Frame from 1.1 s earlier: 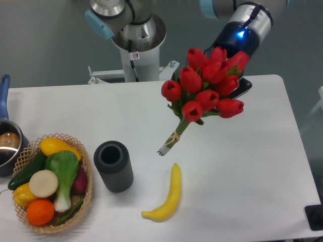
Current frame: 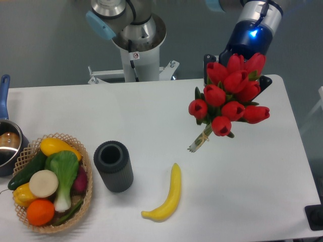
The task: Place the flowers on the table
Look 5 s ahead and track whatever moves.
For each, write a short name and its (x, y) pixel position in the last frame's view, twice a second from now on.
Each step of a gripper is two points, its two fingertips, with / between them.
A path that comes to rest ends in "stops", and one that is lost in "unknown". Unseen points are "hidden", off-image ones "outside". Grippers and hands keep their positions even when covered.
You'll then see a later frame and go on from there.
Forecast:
red tulip bouquet: (230, 97) (234, 107) (236, 122) (233, 129) (228, 138) (221, 149) (217, 155) (221, 159) stops
gripper: (227, 117)/(209, 110) (240, 114)/(222, 110) (237, 121)/(221, 120) (236, 119)/(222, 119) (230, 129)/(217, 128) (224, 142)/(212, 140) (223, 147)/(210, 145) (234, 146)/(209, 143) (247, 131)/(218, 129) (251, 103)/(218, 96) (229, 90)/(202, 76)

